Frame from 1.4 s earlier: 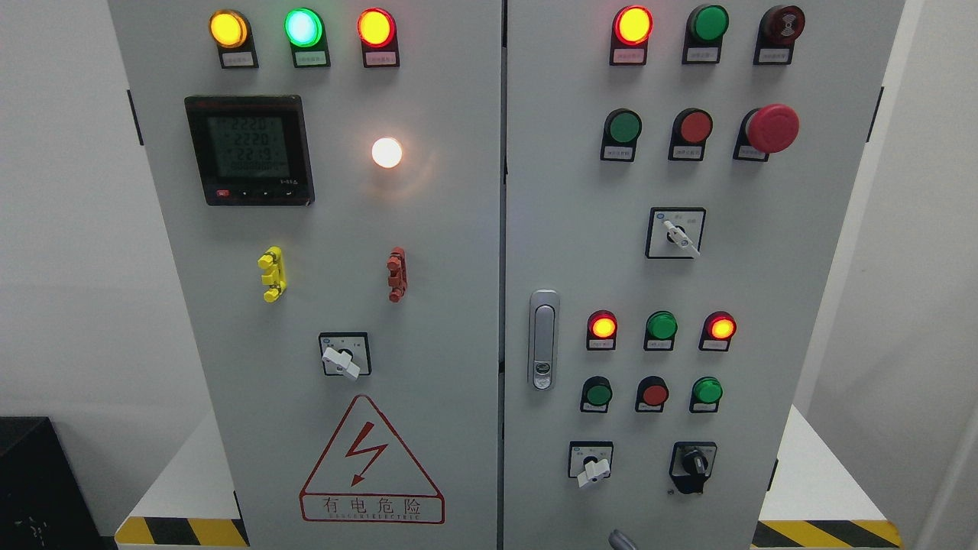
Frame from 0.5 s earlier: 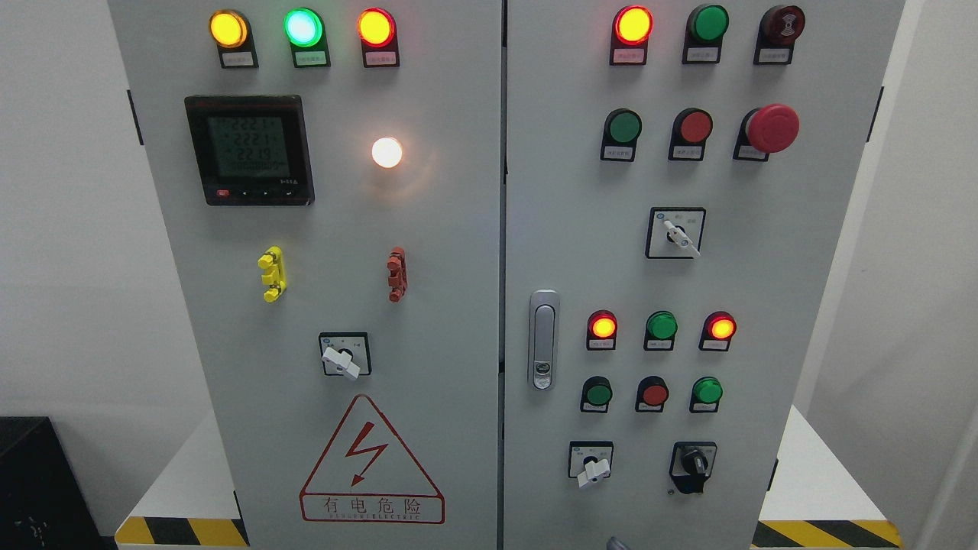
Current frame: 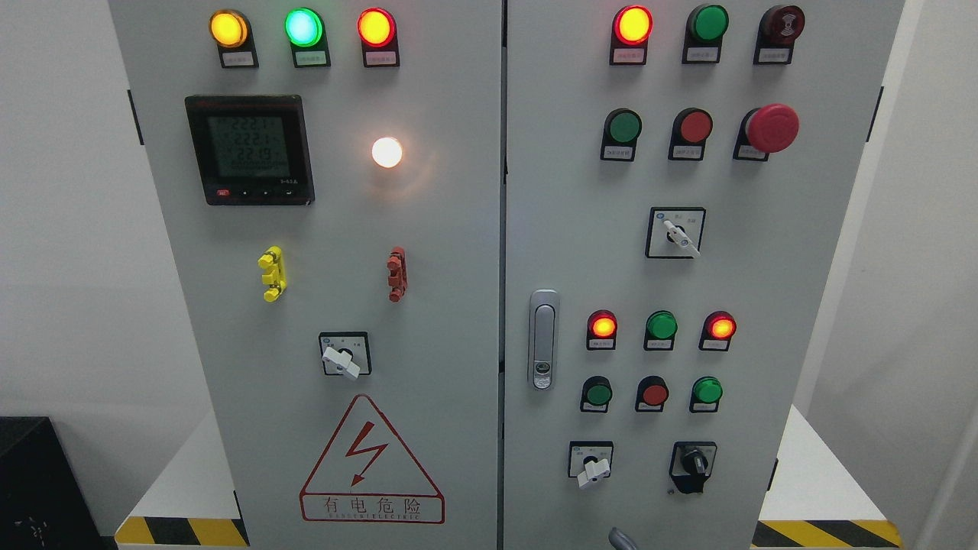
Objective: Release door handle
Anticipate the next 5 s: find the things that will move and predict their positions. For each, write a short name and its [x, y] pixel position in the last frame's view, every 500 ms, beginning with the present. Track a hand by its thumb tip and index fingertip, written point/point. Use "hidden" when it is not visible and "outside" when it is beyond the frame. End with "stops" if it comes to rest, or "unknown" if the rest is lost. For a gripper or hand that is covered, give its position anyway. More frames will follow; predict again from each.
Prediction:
grey robot hand: [569, 548]/[616, 533] [560, 544]/[606, 499] [552, 538]/[596, 464] [544, 521]/[583, 431] [536, 487]/[567, 401] [530, 457]/[553, 375] [528, 449]/[549, 369] [524, 446]/[544, 366] [518, 449]/[541, 367] [516, 463]/[539, 377] [516, 466]/[539, 379]

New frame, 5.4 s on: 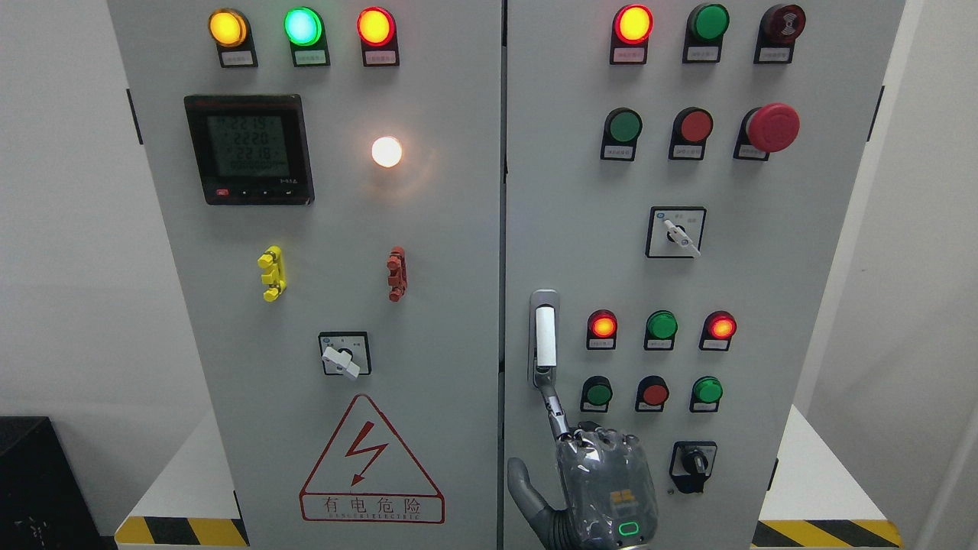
grey robot hand: [515, 461]/[541, 376] [518, 469]/[541, 417] [517, 449]/[561, 405] [515, 421]/[570, 385] [514, 390]/[572, 361] [519, 372]/[576, 350] [528, 365]/[583, 350] [535, 361]/[587, 352] [541, 357]/[591, 354] [546, 356]/[596, 357] [551, 356]/[600, 359]

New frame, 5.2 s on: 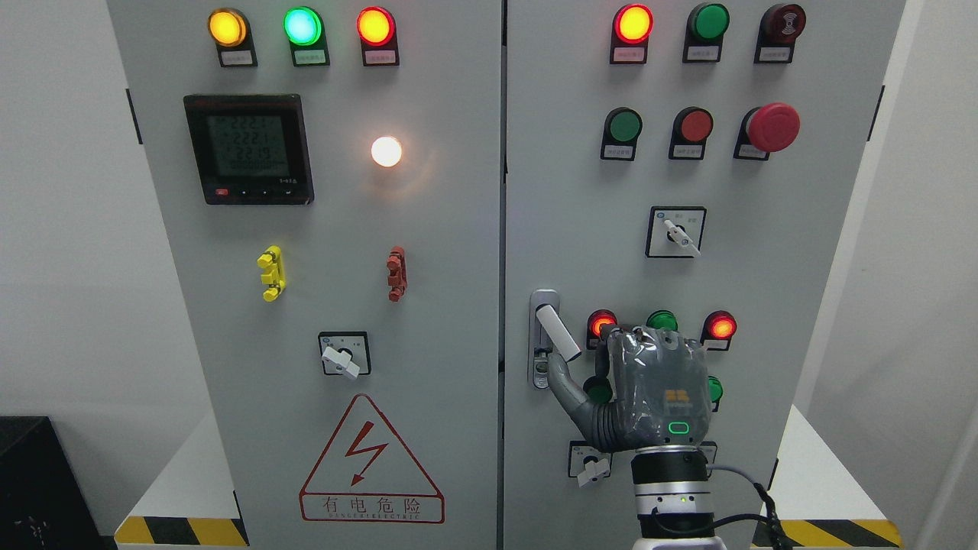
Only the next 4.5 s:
grey robot hand: [553, 356]/[602, 359] [559, 356]/[607, 359] [565, 354]/[611, 357] [573, 350]/[617, 354] [577, 346]/[621, 350] [581, 343]/[624, 346] [582, 347]/[624, 352] [582, 362]/[622, 364] [582, 405]/[617, 383] [600, 409]/[647, 344]

